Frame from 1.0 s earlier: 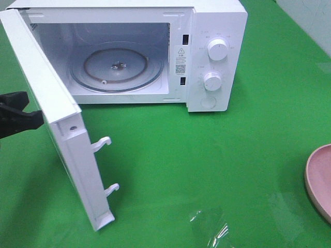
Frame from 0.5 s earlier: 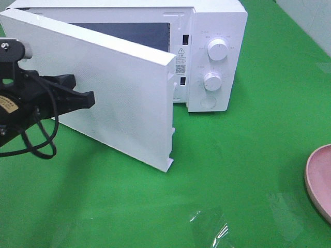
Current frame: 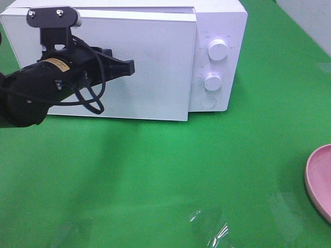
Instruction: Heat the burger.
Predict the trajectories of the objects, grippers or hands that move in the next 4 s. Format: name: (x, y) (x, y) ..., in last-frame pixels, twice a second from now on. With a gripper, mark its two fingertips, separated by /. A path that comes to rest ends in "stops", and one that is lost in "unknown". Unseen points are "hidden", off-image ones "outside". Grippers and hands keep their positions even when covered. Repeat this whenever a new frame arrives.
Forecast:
black gripper: (133, 68)/(112, 54) (166, 72)/(146, 61) (179, 77)/(160, 66) (169, 98)/(159, 84) (129, 125)/(122, 101) (46, 137)/(39, 117) outside outside outside

